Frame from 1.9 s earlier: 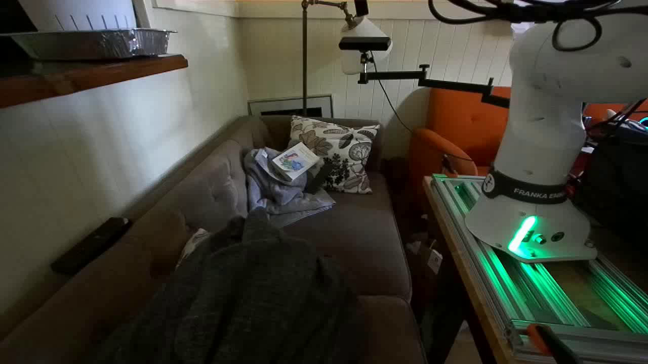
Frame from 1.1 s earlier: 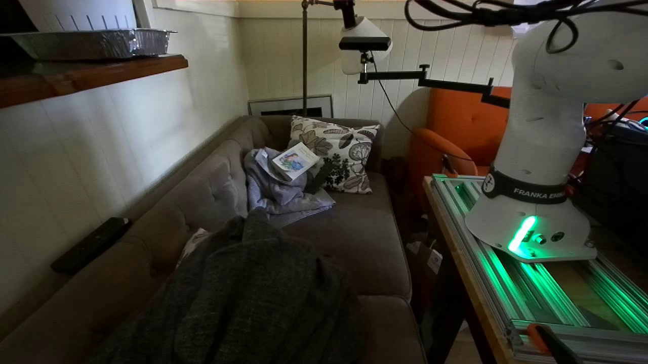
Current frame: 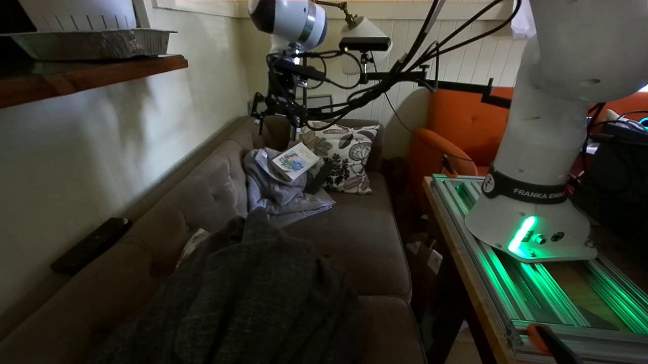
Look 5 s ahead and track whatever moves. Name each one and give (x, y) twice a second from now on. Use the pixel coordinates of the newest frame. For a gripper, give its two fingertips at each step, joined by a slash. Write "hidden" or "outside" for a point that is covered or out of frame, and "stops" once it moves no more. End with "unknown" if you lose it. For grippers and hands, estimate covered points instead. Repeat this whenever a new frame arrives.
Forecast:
gripper: (293, 141)/(263, 136) (293, 153)/(262, 148) (289, 190)/(260, 188) (289, 215)/(262, 212) (287, 229)/(260, 228) (294, 239)/(268, 239) (303, 256)/(276, 257) (292, 268)/(269, 268) (284, 272)/(276, 272) (287, 259)/(286, 258) (282, 235)/(281, 235)

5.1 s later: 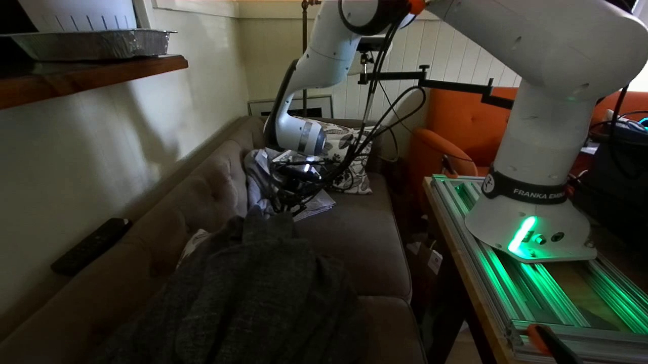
dark gray blanket: (247, 299) (248, 297) (250, 293) (251, 291) (249, 288) (246, 286) (242, 287) (226, 285) (199, 288) (164, 299) (196, 319)
gripper: (282, 228)/(281, 228) (290, 213)/(289, 212) (304, 193)/(303, 193) (307, 190)/(306, 189) (292, 179)/(291, 179) (278, 181)/(277, 182) (248, 180)/(247, 180) (147, 179)/(144, 180) (109, 176)/(106, 177) outside outside

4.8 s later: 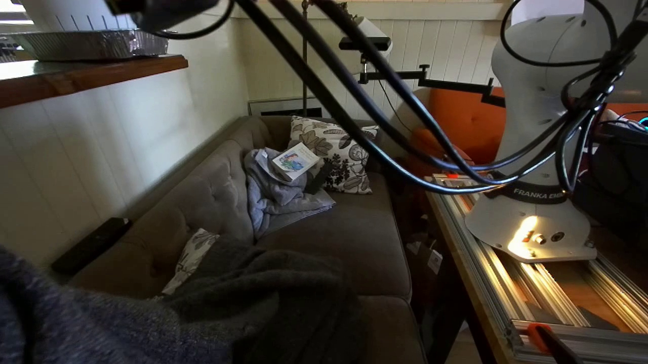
dark gray blanket: (184, 318) (215, 319) (239, 318) (248, 315) stops
gripper: outside outside outside outside outside (75, 249)/(18, 336) (112, 222)/(54, 279) (249, 206)/(221, 224) (289, 209)/(263, 223) (299, 186)/(271, 189) (313, 212)/(284, 211)

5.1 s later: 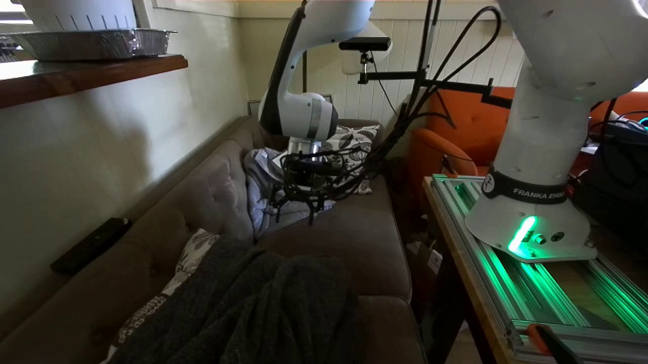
gripper: (310, 223)/(280, 221) (306, 253)/(278, 248) (318, 257)/(291, 253) (319, 262)/(292, 263) (313, 276)/(286, 279) (306, 281)/(294, 283) (294, 262)/(293, 261) (293, 217)/(292, 217) (288, 202)/(287, 202) (292, 209)/(291, 209) (269, 215)/(268, 215)

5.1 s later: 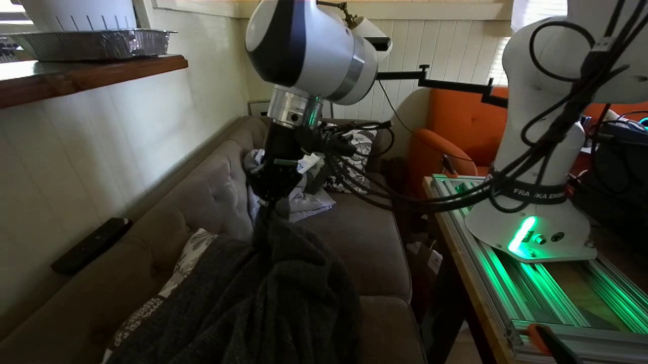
dark gray blanket: (252, 303) (249, 302) (246, 300) (200, 298) (147, 296) (144, 298) (143, 301) (162, 317) (175, 324) (219, 320) (228, 320)
gripper: (265, 217)/(264, 217) (239, 237)/(238, 238) (235, 234)/(234, 235) (171, 206)/(170, 207) (10, 221)/(9, 224) (42, 225)/(41, 229) outside outside outside stops

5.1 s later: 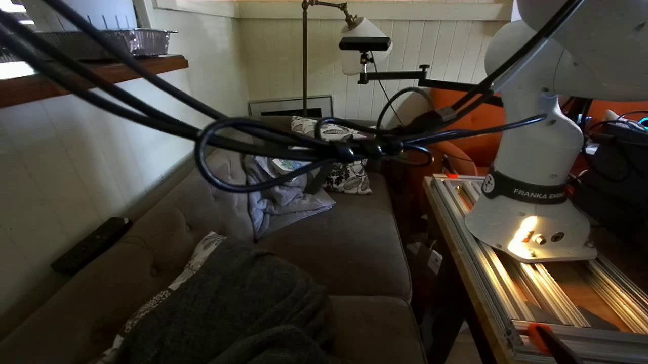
gripper: outside outside outside outside outside outside (47, 133)/outside (169, 197)/(129, 197) (254, 233)/(222, 234) (248, 229)/(214, 230) (284, 227)/(255, 224)

